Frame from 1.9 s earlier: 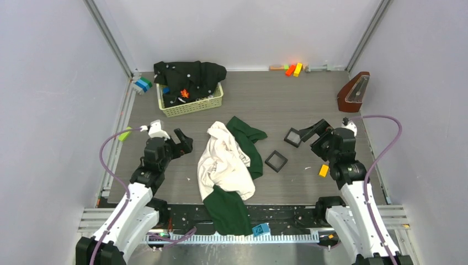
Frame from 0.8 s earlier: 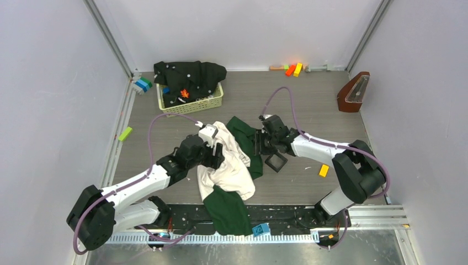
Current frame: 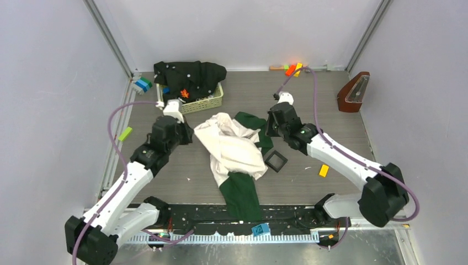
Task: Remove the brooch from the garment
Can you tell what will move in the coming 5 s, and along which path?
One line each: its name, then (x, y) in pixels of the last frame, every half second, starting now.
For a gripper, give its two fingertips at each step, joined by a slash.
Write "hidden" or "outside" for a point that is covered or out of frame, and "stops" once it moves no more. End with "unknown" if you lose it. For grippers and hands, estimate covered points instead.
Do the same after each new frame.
white and green T-shirt: (236, 157) (241, 154) (241, 154) (240, 150) (230, 124) (214, 115) (201, 144) (203, 149) stops
robot's left gripper: (193, 130)/(193, 130) (195, 146)/(212, 142) (210, 135)/(227, 136) (212, 131)/(213, 131) (151, 92)/(152, 91) (109, 86)/(110, 85) (132, 98)/(132, 97) (142, 110)/(159, 99) (204, 135)/(218, 136) (221, 149)/(232, 151) (215, 150)/(225, 153)
robot's right gripper: (267, 126)/(267, 126) (267, 126)/(267, 126) (265, 132)/(265, 132) (267, 132)/(267, 132) (289, 86)/(289, 86) (277, 89)/(277, 89) (259, 125)/(259, 125) (262, 138)/(262, 138) (253, 147)/(270, 147) (248, 145)/(267, 139) (241, 141)/(257, 131)

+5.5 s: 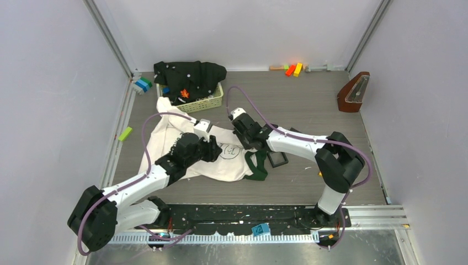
robot's left gripper: (215, 147)/(221, 149) (214, 149)/(221, 149) (219, 152)/(227, 148) (222, 151)/(226, 148) (221, 150)/(222, 150) (217, 151)/(225, 148) (216, 155)/(227, 150) (221, 152)/(223, 151) (222, 153)/(222, 153) (222, 156)/(226, 154) (226, 157)/(228, 155)
robot's right gripper: (245, 142)/(247, 141) (238, 137)/(239, 137) (233, 142)/(233, 142) (231, 145)/(231, 145) (232, 145)/(233, 145) (239, 146)/(240, 146) (233, 148)/(233, 148) (231, 151)/(231, 151) (233, 153)/(233, 153) stops

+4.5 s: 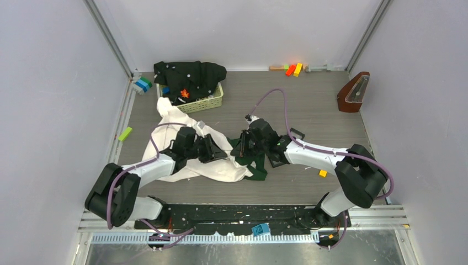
white and green T-shirt: (201, 149) (201, 149) (201, 149) (201, 149) (199, 147) (197, 144) (195, 141) (194, 141) (192, 143) (193, 143) (196, 142)
robot's left gripper: (222, 156)/(226, 154) (226, 157)/(229, 155) (229, 157)/(230, 156) (214, 144)/(214, 144) (198, 133)/(198, 133) (206, 111)/(207, 111) (212, 105)/(212, 105) (201, 105)/(202, 106) (201, 103)/(202, 103) (203, 107)/(204, 107) (205, 104)/(205, 104)
robot's right gripper: (232, 154)/(232, 154) (233, 154)/(233, 154) (233, 156)/(234, 156) (231, 155)/(240, 156) (220, 144)/(231, 144) (225, 126)/(232, 130) (224, 115)/(229, 120) (226, 113)/(239, 105) (208, 138)/(210, 135) (210, 145)/(216, 135) (222, 110)/(224, 110)

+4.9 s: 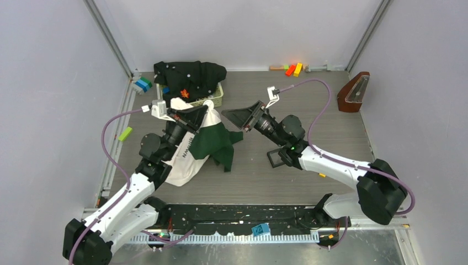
white and green T-shirt: (196, 142) (198, 142) (198, 142) (198, 142) (198, 142) (198, 145) (198, 148) stops
round white brooch: (208, 105) (209, 101) (209, 99) (209, 99) (208, 101) (205, 107) (200, 112) hidden hidden hidden (204, 123)
robot's left gripper: (205, 105)/(206, 105) (205, 101)/(205, 101) (206, 100)/(206, 100) (206, 100)/(206, 100) (207, 103)/(207, 103) (209, 112)/(209, 112) (197, 117)/(198, 117) (186, 142)/(186, 143) (176, 139)/(177, 139) (181, 135)/(181, 135) (202, 120)/(202, 120)
robot's right gripper: (223, 112)/(225, 111) (215, 104)/(215, 105) (212, 104)/(211, 104) (210, 104)/(210, 104) (209, 106)/(209, 107) (210, 112)/(211, 113) (218, 136)/(223, 132) (207, 155)/(217, 147) (208, 159)/(220, 151) (210, 148)/(221, 140) (208, 132)/(212, 130)

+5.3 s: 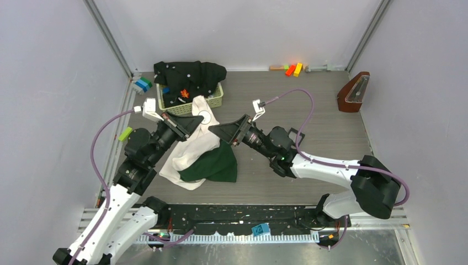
round white brooch: (205, 117) (206, 118) (204, 120) (203, 121) (204, 121) (203, 122) (202, 124) (203, 125) (201, 126) (204, 128) (209, 130)
robot's left gripper: (201, 116)/(202, 116) (203, 117)/(203, 117) (201, 120)/(201, 120) (202, 121)/(202, 120) (203, 122)/(203, 122) (202, 122)/(202, 122) (200, 123)/(200, 124) (200, 125)/(200, 125) (198, 124)/(199, 125) (202, 126)/(203, 126) (220, 136)/(221, 136)
robot's right gripper: (209, 127)/(212, 127) (209, 125)/(210, 124) (206, 123)/(206, 123) (205, 123)/(206, 122) (204, 124)/(205, 124) (205, 123)/(205, 123) (205, 124)/(205, 124) (205, 124)/(206, 125) (208, 122)/(213, 125) (231, 122)/(238, 125) (264, 139)/(284, 142)

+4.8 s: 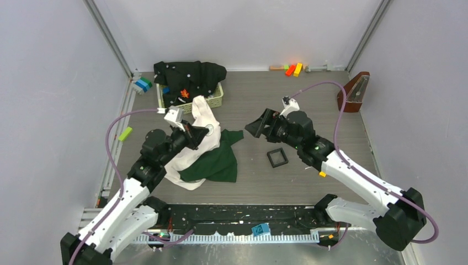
robot's left gripper: (207, 129)/(208, 129) (233, 140)/(233, 140) (224, 143)/(225, 144) stops
robot's right gripper: (246, 127)/(261, 131) (274, 145)/(295, 152) (279, 147)/(295, 162) (275, 146)/(289, 162) (273, 148)/(285, 164) (275, 151)/(286, 164) (272, 150)/(285, 163) (272, 150)/(288, 164) (274, 152)/(290, 166) (278, 157)/(290, 169) (279, 153)/(291, 164)

